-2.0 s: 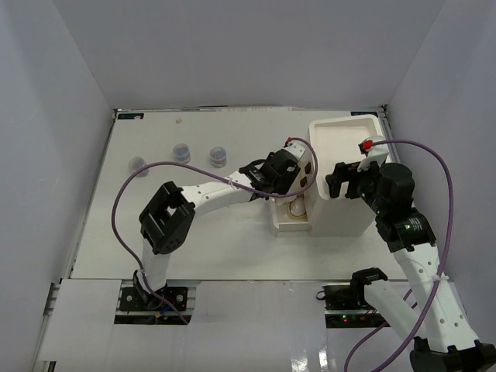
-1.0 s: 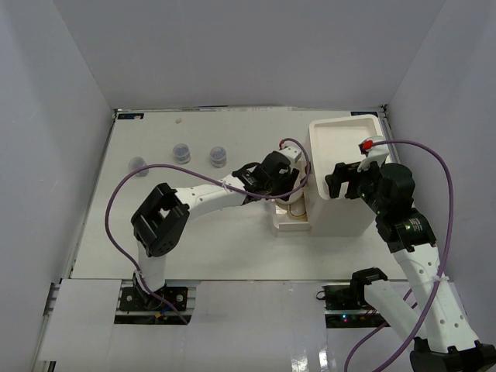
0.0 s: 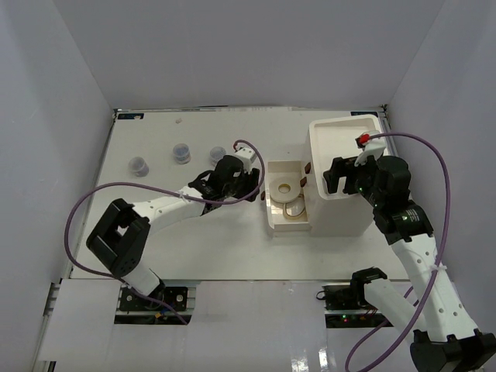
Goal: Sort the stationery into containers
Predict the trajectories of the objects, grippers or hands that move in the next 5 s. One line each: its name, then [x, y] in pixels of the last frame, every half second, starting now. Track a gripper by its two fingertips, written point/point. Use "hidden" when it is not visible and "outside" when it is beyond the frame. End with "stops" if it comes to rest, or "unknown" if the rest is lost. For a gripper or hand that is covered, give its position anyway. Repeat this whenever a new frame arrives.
white drawer with brown handle: [288, 197] [288, 197] [299, 196] stops
clear jar of paper clips: [219, 157] [219, 157] [219, 157] [219, 157] hidden hidden [219, 157] [224, 163] [242, 185] [260, 205] [263, 208]
robot's left gripper: [245, 186]/[259, 190] [251, 194]/[263, 198] [276, 190]/[287, 195] [291, 190]/[302, 195] [286, 186]/[300, 191] [224, 151]/[247, 153] [210, 149]/[231, 150] [216, 153]/[231, 155] [244, 179]/[259, 185] [260, 199]/[274, 206] [256, 195]/[270, 203]

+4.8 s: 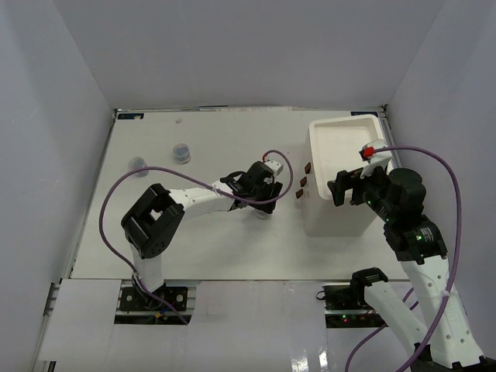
clear jar of paper clips: [263, 208] hidden hidden hidden [328, 143] stops
clear jar of paper clips: [181, 153] [181, 153] [181, 153] [181, 153] [181, 153] [181, 153] hidden hidden hidden hidden [185, 163]
robot's left gripper: [259, 200]/[273, 207] [258, 171]/[273, 183] [294, 128]/[307, 144] [319, 129]/[329, 145] [327, 132]/[338, 151] [325, 125]/[341, 146] [210, 118]/[235, 122] [167, 155]/[189, 151] [170, 156]/[191, 151] [173, 156]/[191, 154] [181, 156]/[196, 156]
robot's right gripper: [329, 182]/[355, 172] [322, 175]/[347, 163] [335, 173]/[364, 165] [338, 180]/[367, 176] [339, 182]/[368, 177] [338, 182]/[367, 177] [333, 184]/[361, 178] stops

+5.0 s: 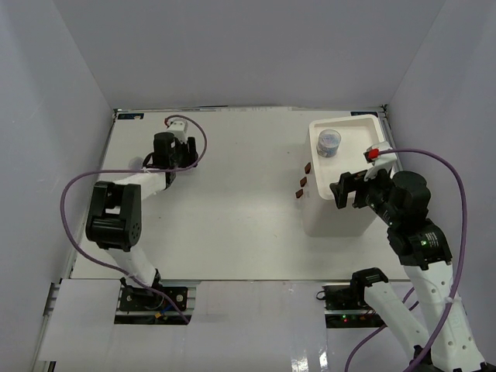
clear jar of paper clips: [185, 163] [219, 150] [228, 174] [229, 181] [230, 181] [231, 181] [231, 181] [234, 180] [252, 168] [285, 155] [316, 157]
robot's left gripper: [182, 154]/[197, 155] [216, 147]/[228, 161] [232, 173]/[238, 190] [230, 175]/[235, 193] [230, 175]/[236, 193] [231, 173]/[237, 192] [231, 174]/[237, 193] [230, 169]/[238, 195] [226, 170]/[237, 195] [224, 169]/[238, 189] [219, 171]/[236, 187]
robot's right gripper: [331, 184]/[358, 174] [307, 175]/[326, 158] [259, 183]/[271, 164] [239, 181]/[253, 170] [230, 179]/[245, 174] [226, 183]/[241, 179] [227, 182]/[238, 179] [230, 179]/[240, 177] [244, 169]/[255, 167] [305, 142]/[319, 144] [333, 156]/[347, 163]

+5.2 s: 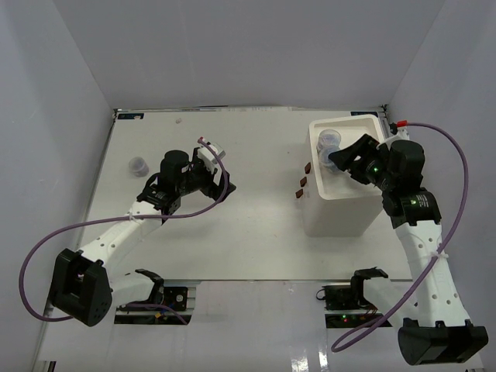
clear jar of paper clips: [329, 143] [327, 136] stops
clear jar of paper clips: [139, 167] [139, 167] [139, 167] [139, 167] hidden hidden hidden hidden [221, 158] [235, 169] [250, 180]
robot's left gripper: [218, 171]/[235, 186] [217, 170]/[235, 186] [216, 170]/[234, 185] [179, 172]/[203, 170] [131, 179]/[151, 167] [131, 173]/[150, 162] [132, 169]/[147, 161] [141, 168]/[156, 163] [214, 148]/[226, 160] [247, 168]/[254, 186] [251, 171]/[256, 191]
robot's right gripper: [332, 155]/[345, 162] [328, 146]/[340, 155] [328, 143]/[349, 155] [337, 144]/[362, 147] [329, 155]/[354, 151] [324, 163]/[350, 158] [324, 165]/[349, 158] [320, 168]/[344, 160] [305, 167]/[324, 156] [278, 175]/[292, 168] [250, 181]/[265, 176]

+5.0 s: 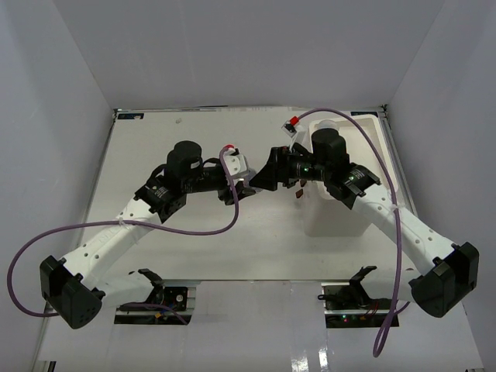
clear jar of paper clips: [251, 181] [252, 179] [254, 176] [272, 169] [298, 162] [316, 164] [333, 167] [343, 170] stops
robot's left gripper: [251, 171]/[256, 191] [250, 171]/[255, 191] [244, 169]/[252, 198] [239, 174]/[248, 203] [242, 177]/[250, 205] [234, 176]/[245, 199] [230, 174]/[244, 196] [229, 174]/[243, 195] [228, 174]/[242, 194] [207, 160]/[229, 173] [152, 173]/[180, 175]
robot's right gripper: [250, 181]/[264, 176] [248, 181]/[258, 178] [250, 178]/[261, 175] [269, 170]/[282, 167] [302, 162]/[318, 161] [322, 160]/[338, 164] [331, 162]/[347, 168] [332, 157]/[355, 168] [340, 156]/[366, 165] [356, 155]/[387, 157] [379, 190]/[415, 191]

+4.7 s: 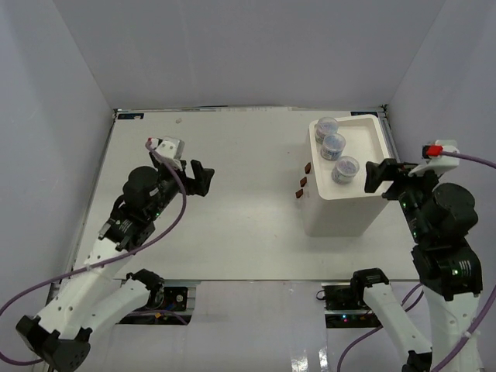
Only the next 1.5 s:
robot's left gripper: [187, 161]/[213, 169] [143, 183]/[171, 183] [148, 195]/[175, 194] [151, 198]/[178, 196]
robot's right gripper: [369, 161]/[403, 162] [380, 199]/[416, 200] [386, 205]/[422, 209] [383, 205]/[418, 208]

